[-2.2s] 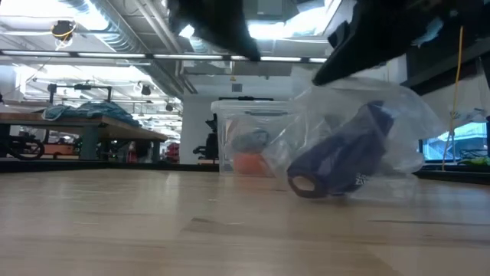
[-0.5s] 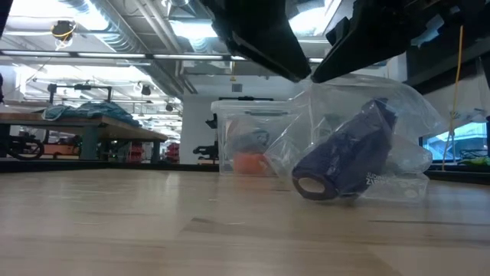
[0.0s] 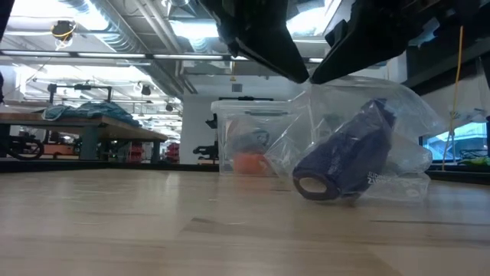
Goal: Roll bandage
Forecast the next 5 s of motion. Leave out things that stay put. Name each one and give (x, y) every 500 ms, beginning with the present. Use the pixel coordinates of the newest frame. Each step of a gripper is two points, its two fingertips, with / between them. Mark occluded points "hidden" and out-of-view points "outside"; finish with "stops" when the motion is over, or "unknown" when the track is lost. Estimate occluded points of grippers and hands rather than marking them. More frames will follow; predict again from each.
clear zip bag with blue bandage: (359, 137) (368, 129) (408, 129) (392, 123) (376, 116) (386, 118) (400, 121) (398, 120) (394, 118) (364, 125) (355, 125)
left gripper: (301, 83)/(309, 77) (286, 75)/(293, 71) (250, 80)/(254, 77) (270, 79)/(274, 76) (290, 78)/(294, 74) (295, 82)/(301, 77) (319, 74)/(325, 68) (353, 62)/(360, 56) (356, 65)/(363, 59) (323, 87)/(328, 82) (295, 95)/(300, 91)
right gripper: (310, 80)/(315, 84) (325, 74)/(331, 78) (378, 83)/(386, 86) (368, 75)/(375, 78) (358, 67)/(364, 69) (364, 66)/(369, 68) (371, 68)/(377, 71) (369, 66)/(374, 69) (365, 63)/(370, 67) (369, 70)/(375, 73) (376, 58)/(382, 61)

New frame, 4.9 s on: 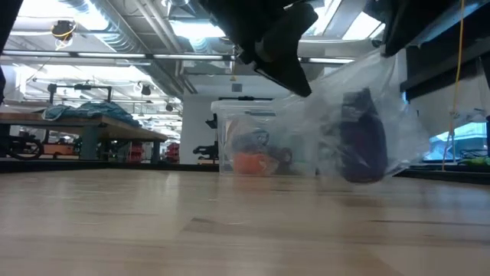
clear zip bag with blue bandage: (354, 120) (362, 144) (371, 168) stops
clear plastic storage box: (268, 142) (268, 142) (268, 142) (268, 142) (262, 141) (259, 141) (260, 141) (266, 141) (274, 141) (277, 141) (281, 142)
clear lid with black handle: (268, 107) (268, 107) (268, 107) (268, 107) (262, 107) (259, 107) (260, 106) (266, 103) (274, 95) (276, 83) (273, 66)
left gripper: (305, 97)/(311, 93) (253, 89)/(257, 85) (200, 81)/(204, 78) (194, 67)/(200, 64) (206, 92)/(211, 85) (211, 110)/(215, 100) (210, 114)/(212, 102) (216, 110)/(220, 99) (221, 103)/(226, 95) (221, 87)/(226, 79) (211, 40)/(214, 31)
right gripper: (382, 54)/(387, 57) (353, 72)/(360, 76) (324, 90)/(333, 95) (307, 64)/(316, 70) (313, 89)/(318, 101) (315, 102)/(318, 119) (310, 98)/(316, 116) (308, 91)/(315, 109) (307, 82)/(312, 92) (308, 75)/(311, 79) (308, 58)/(309, 64)

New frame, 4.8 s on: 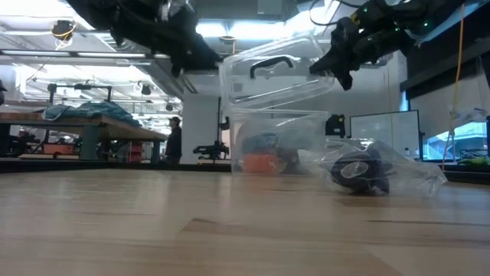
clear zip bag with blue bandage: (371, 168) (371, 168) (371, 168) (371, 168) (371, 168) (371, 168) (371, 168) (338, 130) (297, 82) (276, 79) (280, 119)
clear lid with black handle: (276, 74) (245, 69) (203, 79) (183, 112) (191, 145) (202, 173) (204, 179) stops
left gripper: (220, 69)/(224, 60) (205, 26)/(209, 18) (198, 11)/(202, 2) (199, 26)/(203, 13) (198, 31)/(201, 19) (198, 35)/(201, 24) (199, 40)/(201, 29) (199, 42)/(201, 32) stops
right gripper: (309, 69)/(312, 73) (291, 65)/(293, 71) (263, 84)/(267, 90) (250, 120)/(256, 128) (288, 118)/(292, 122) (338, 134)/(346, 136) (347, 146)/(361, 149) (326, 110)/(337, 114) (299, 63)/(305, 67) (289, 64)/(294, 67) (297, 98)/(304, 101)

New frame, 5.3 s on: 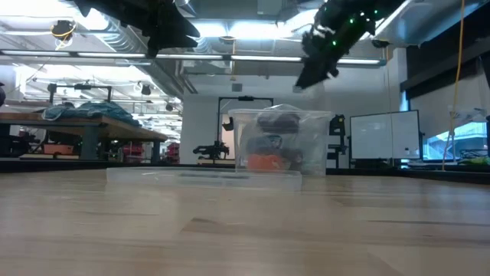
clear lid with black handle: (204, 179) (204, 179) (204, 179) (204, 179) (204, 179) (202, 178) (203, 144) (242, 16) (239, 10) (237, 5) (237, 2)
left gripper: (198, 45)/(201, 35) (197, 47)/(200, 37) (197, 51)/(200, 41) (200, 74)/(203, 65) (201, 120)/(206, 115) (174, 180)/(182, 176) (179, 150)/(186, 145) (194, 24)/(202, 17) outside outside outside
right gripper: (296, 85)/(302, 88) (278, 110)/(284, 114) (273, 110)/(277, 114) (280, 74)/(284, 80) (289, 100)/(293, 103) (299, 116)/(303, 120) (314, 100)/(318, 103) (328, 33)/(332, 36) (295, 20)/(299, 21) (262, 7)/(267, 6) (247, 0)/(253, 0)

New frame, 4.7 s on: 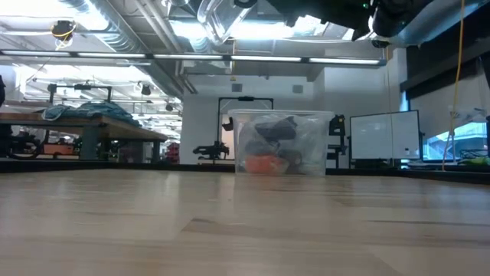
clear zip bag with blue bandage: (277, 128) (277, 128) (277, 128) (277, 128) (272, 128) (259, 128) (251, 128) stops
clear plastic storage box: (281, 142) (281, 142) (281, 142) (281, 142) (275, 142) (262, 142) (254, 142) (251, 141) (249, 141) (251, 142) (253, 142)
clear lid with black handle: (237, 2) (250, 8) (291, 35) (317, 71) (304, 77) (292, 85) (283, 89) (278, 86) (272, 83) (262, 95) (255, 106)
left gripper: outside outside (204, 20)/(211, 11) (202, 32)/(209, 23) (202, 40)/(208, 31) (202, 47)/(208, 39) (202, 67)/(208, 60) (202, 97)/(206, 91) (201, 128)/(205, 123) (201, 134)/(205, 130) (196, 121)/(201, 117)
right gripper: (249, 2)/(253, 0) (260, 9)/(265, 11) (299, 37)/(303, 40) (322, 63)/(326, 66) (304, 68)/(309, 72) (288, 76)/(294, 80) (280, 80)/(285, 83) (275, 77)/(280, 81) (270, 75)/(275, 78) (261, 85)/(268, 88) (253, 96)/(262, 98)

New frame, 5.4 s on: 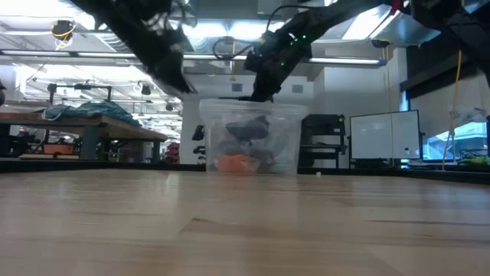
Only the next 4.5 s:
clear zip bag with blue bandage: (249, 128) (248, 128) (250, 128) (250, 128) (244, 128) (236, 127) (234, 128) stops
clear plastic storage box: (253, 142) (251, 142) (254, 142) (254, 142) (247, 142) (239, 141) (236, 141) stops
clear lid with black handle: (254, 108) (252, 110) (255, 110) (255, 110) (248, 110) (239, 110) (237, 110) stops
left gripper: (187, 94)/(191, 90) (191, 80)/(196, 76) (209, 81)/(215, 76) (238, 102)/(244, 97) (241, 99)/(247, 95) (241, 92)/(248, 88) (245, 100)/(251, 95) (247, 106)/(254, 101) stops
right gripper: (250, 100)/(259, 103) (247, 105)/(258, 107) (257, 84)/(261, 87) (303, 94)/(308, 99) (316, 117)/(322, 121) (304, 130)/(309, 133) (293, 126)/(296, 130) (283, 123)/(285, 127) (279, 115)/(282, 119) (275, 103)/(281, 106)

